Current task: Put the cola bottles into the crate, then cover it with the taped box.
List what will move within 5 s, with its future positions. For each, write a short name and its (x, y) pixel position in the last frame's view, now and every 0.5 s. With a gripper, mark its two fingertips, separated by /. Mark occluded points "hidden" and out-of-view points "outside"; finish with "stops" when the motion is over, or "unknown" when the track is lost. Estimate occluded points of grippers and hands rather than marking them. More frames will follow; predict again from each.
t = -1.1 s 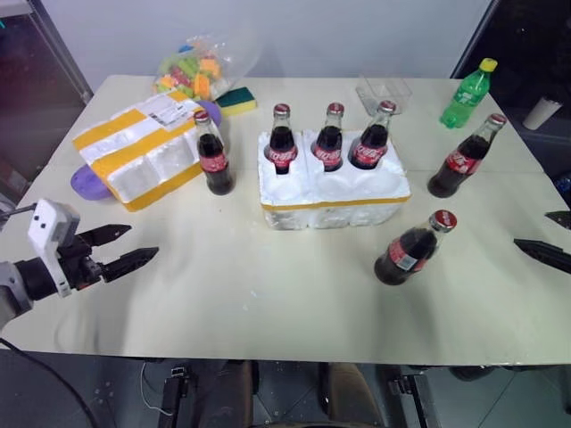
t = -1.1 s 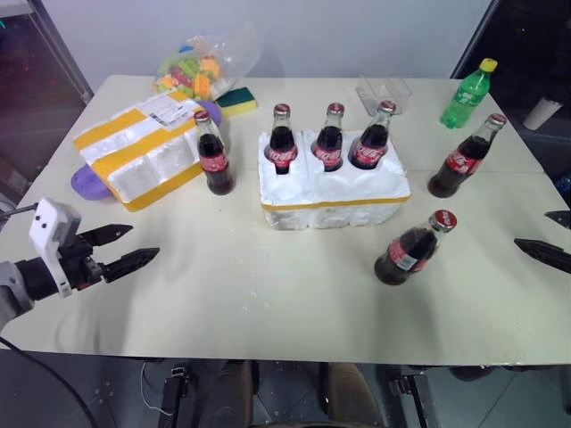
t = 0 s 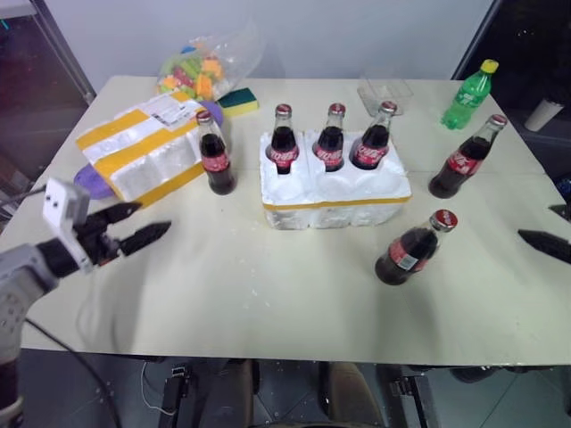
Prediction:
glass cola bottle: (213, 156) (213, 156) (206, 158) (220, 157) (283, 150) (285, 164) (284, 174) stops
glass cola bottle: (412, 250) (412, 250) (412, 250) (412, 250) (412, 250) (412, 250) (412, 250) (412, 250) (414, 197) (418, 111) (343, 168)
left gripper: (142, 204)/(172, 222) (195, 158)/(222, 172) (210, 152)/(234, 166) (225, 155)/(247, 173) (287, 156)/(308, 174) (282, 176)/(292, 207) (273, 194)/(270, 240) (296, 206)/(297, 252) (287, 195)/(292, 237) (274, 181)/(284, 221) (275, 181)/(285, 223)
right gripper: (517, 231)/(548, 207) (483, 190)/(504, 156) (452, 187)/(471, 152) (450, 186)/(471, 150) (452, 188)/(476, 154) (458, 226)/(489, 197) (461, 266)/(497, 244) (408, 268)/(442, 252) (388, 214)/(421, 195) (373, 130)/(406, 109) (319, 181)/(344, 159)

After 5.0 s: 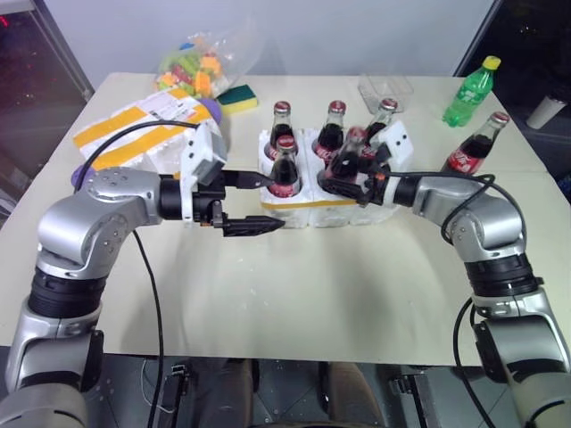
glass cola bottle: (464, 159) (464, 159) (464, 159) (464, 153) (463, 127) (426, 111) (384, 158) (379, 169) stops
white foam box with yellow tape: (145, 150) (145, 150) (145, 150) (145, 150) (145, 150) (145, 150) (145, 150) (145, 150) (148, 147) (153, 138) (159, 130)
left gripper: (275, 181)/(285, 223) (281, 170)/(293, 212) (295, 158)/(307, 201) (294, 154)/(308, 198) (289, 153)/(303, 196) (286, 152)/(302, 194) (264, 159)/(281, 200) (170, 171)/(190, 205) (82, 169)/(102, 194) (90, 159)/(109, 183) (98, 148)/(115, 172)
right gripper: (319, 181)/(344, 159) (415, 153)/(451, 136) (461, 164)/(501, 156) (443, 151)/(470, 141) (443, 131)/(468, 121) (400, 124)/(424, 108) (365, 162)/(393, 142) (392, 172)/(420, 142) (429, 196)/(447, 154) (433, 202)/(452, 161) (437, 207)/(458, 167)

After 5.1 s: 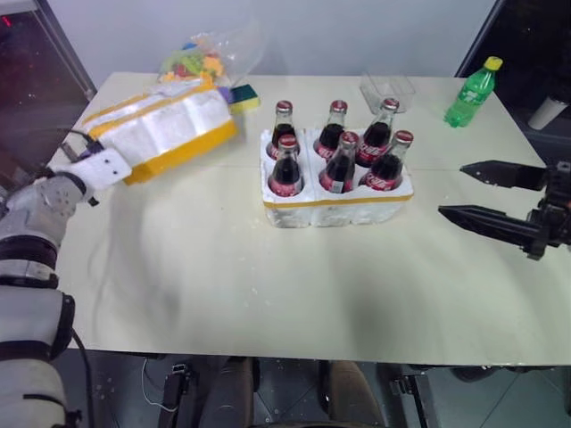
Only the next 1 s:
white foam box with yellow tape: (160, 128) (270, 95) (340, 87)
left gripper: (100, 145)/(116, 169) (184, 108)/(192, 133) (239, 98)/(243, 123)
right gripper: (438, 209)/(459, 169) (432, 207)/(455, 166) (426, 205)/(450, 166)

